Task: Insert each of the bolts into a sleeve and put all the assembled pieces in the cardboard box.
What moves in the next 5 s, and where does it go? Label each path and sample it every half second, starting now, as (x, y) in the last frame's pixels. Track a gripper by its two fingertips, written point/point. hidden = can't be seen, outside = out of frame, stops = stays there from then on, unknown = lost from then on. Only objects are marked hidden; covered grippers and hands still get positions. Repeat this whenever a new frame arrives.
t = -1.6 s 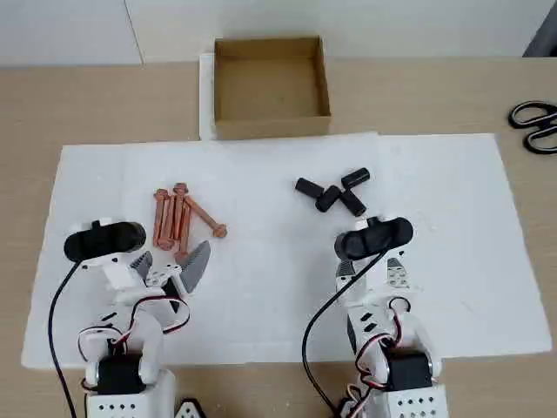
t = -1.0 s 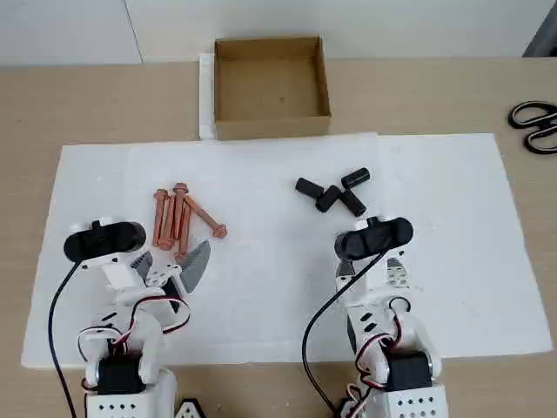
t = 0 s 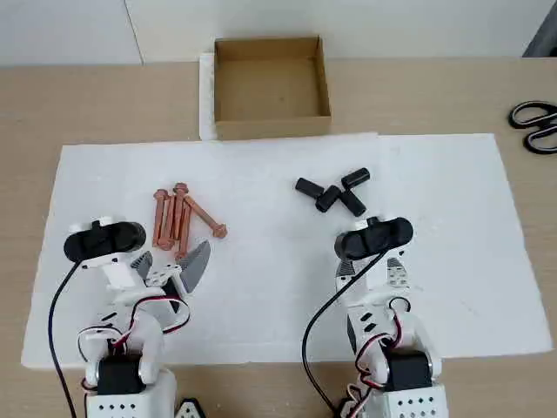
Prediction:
left gripper: (149, 252)/(208, 241) (151, 252)/(209, 241) (144, 248)/(205, 238) (105, 230)/(174, 220) (100, 222)/(167, 228) (109, 228)/(171, 245) (111, 230)/(172, 250) stops
right gripper: (347, 246)/(386, 245) (369, 242)/(413, 240) (393, 234)/(442, 231) (427, 210)/(481, 204) (412, 203)/(456, 203) (367, 209)/(404, 214) (347, 213)/(383, 221) (343, 218)/(378, 226) (340, 224)/(373, 229) stops

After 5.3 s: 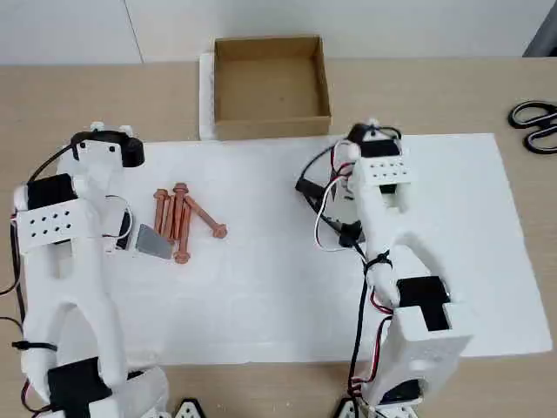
copper-coloured bolt: (159, 217) (159, 217) (159, 217) (159, 217) (159, 217) (157, 216) (155, 211) (153, 190) (151, 169) (165, 158) (202, 162)
black sleeve: (352, 235) (353, 239) (354, 243) (354, 244) (354, 244) (354, 244) (353, 240) (345, 224) (336, 207) (326, 202) (312, 215)
left gripper: (111, 232)/(172, 254) (116, 213)/(167, 227) (121, 194)/(161, 200) (136, 197)/(165, 201) (146, 203)/(168, 207) (147, 203)/(168, 207) (149, 198)/(167, 201) (144, 180)/(166, 182) (139, 162)/(166, 162) (152, 153)/(180, 152) (190, 157)/(216, 155)
right gripper: (340, 228)/(369, 226) (341, 235)/(367, 232) (343, 242)/(365, 237) (343, 243)/(365, 239) (343, 243)/(365, 239) (343, 243)/(365, 239) (341, 240)/(363, 235) (334, 228)/(356, 220) (326, 215)/(349, 204) (317, 212)/(339, 200) (303, 222)/(326, 212)

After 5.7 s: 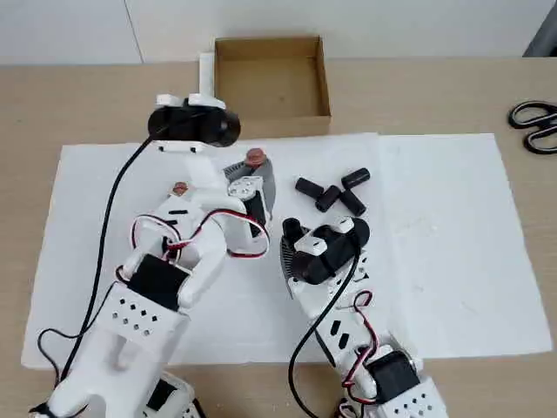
copper-coloured bolt: (255, 167) (262, 175) (269, 182) (276, 190) (277, 202) (277, 214) (281, 226) (295, 231) (318, 200) (341, 132) (320, 57)
black sleeve: (293, 233) (293, 235) (292, 238) (292, 241) (289, 242) (287, 243) (287, 243) (297, 240) (320, 209) (345, 142) (321, 63)
left gripper: (244, 162)/(266, 159) (251, 169)/(273, 166) (258, 176)/(280, 174) (265, 183)/(286, 182) (266, 196)/(287, 197) (267, 210)/(288, 211) (265, 223)/(291, 235) (212, 218)/(258, 235) (122, 206)/(191, 207) (84, 222)/(154, 217) (89, 225)/(159, 226)
right gripper: (284, 238)/(306, 229) (283, 240)/(305, 231) (283, 242)/(305, 233) (282, 245)/(304, 234) (281, 246)/(303, 235) (281, 247)/(302, 236) (281, 247)/(302, 236) (289, 244)/(311, 235) (309, 213)/(332, 206) (332, 148)/(357, 140) (311, 69)/(333, 62)

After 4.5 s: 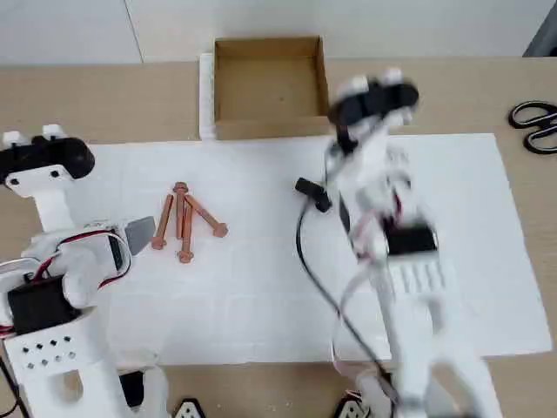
copper-coloured bolt: (341, 132) (320, 57) hidden hidden (305, 98) (307, 90) stops
black sleeve: (345, 142) (321, 63) hidden hidden (304, 103) (305, 98) stops
left gripper: (84, 222)/(154, 217) (89, 225)/(159, 226) (90, 226)/(159, 227) (90, 226)/(159, 227) (90, 226)/(159, 227) (92, 228)/(162, 233) (94, 230)/(164, 239) stops
right gripper: (332, 148)/(357, 140) (311, 69)/(333, 62) (298, 62)/(321, 55) (288, 80)/(315, 73) (301, 45)/(340, 35) (327, 21)/(384, 12) (320, 96)/(376, 87) (358, 191)/(403, 189) (370, 204)/(407, 206) (343, 200)/(373, 200) (338, 202)/(366, 200)

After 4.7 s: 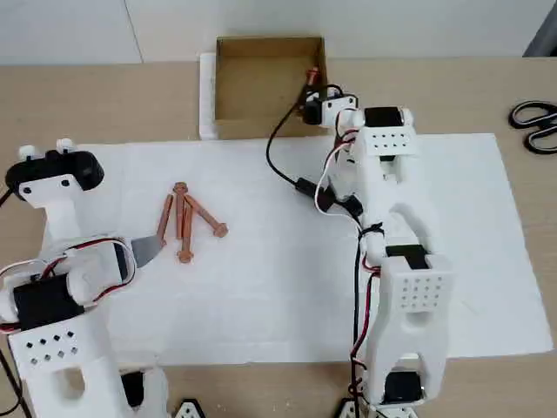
copper-coloured bolt: (180, 211) (180, 211) (178, 211) (178, 211) (178, 211) (178, 211) (178, 211) (175, 211) (170, 210) stops
copper-coloured bolt: (187, 234) (187, 234) (183, 235) (183, 235) (183, 235) (183, 235) (183, 235) (180, 235) (175, 235) stops
black sleeve: (352, 204) (352, 206) (352, 210) (360, 207) (368, 205) (371, 204) (371, 204) (371, 209) stops
left gripper: (94, 230)/(164, 239) (94, 230)/(164, 239) (94, 230)/(163, 239) (108, 220)/(170, 231) (122, 211)/(177, 224) (143, 209)/(185, 218) (155, 211)/(189, 216) (156, 211)/(186, 215) (156, 206)/(177, 208) (161, 195)/(180, 197) (159, 199)/(178, 202)
right gripper: (339, 200)/(368, 199) (337, 204)/(365, 201) (339, 208)/(363, 205) (347, 206)/(371, 201) (355, 203)/(378, 198) (358, 202)/(381, 197) (358, 202)/(381, 197) (357, 207)/(381, 202) stops

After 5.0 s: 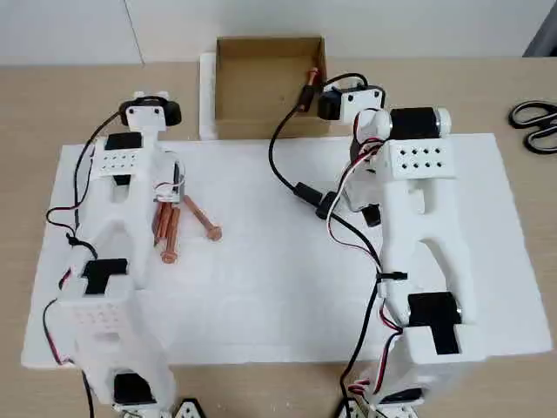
copper-coloured bolt: (167, 210) (167, 209) (163, 209) (159, 208) (164, 208) (169, 208) (171, 207) (172, 207) (152, 177) (140, 168) (157, 157)
copper-coloured bolt: (202, 218) (202, 218) (202, 218) (202, 218) (202, 218) (205, 215) (213, 209) stops
black sleeve: (371, 212) (371, 212) (371, 212) (371, 212) (371, 212) (371, 212) (371, 212) (371, 212) (379, 198) (379, 213) (359, 227)
left gripper: (159, 199)/(178, 202) (160, 198)/(178, 201) (158, 196)/(175, 198) (155, 193)/(170, 195) (158, 193)/(173, 195) (162, 193)/(177, 194) (166, 193)/(182, 195) (168, 193)/(184, 195) (147, 163)/(164, 164) (130, 157)/(154, 159) (144, 150)/(171, 150)
right gripper: (357, 210)/(381, 205) (357, 210)/(381, 205) (357, 210)/(381, 205) (357, 210)/(381, 205) (357, 210)/(381, 205) (357, 210)/(381, 205) (357, 210)/(381, 205) (357, 210)/(381, 205) (364, 199)/(391, 194) (366, 217)/(398, 207) (347, 232)/(379, 220)

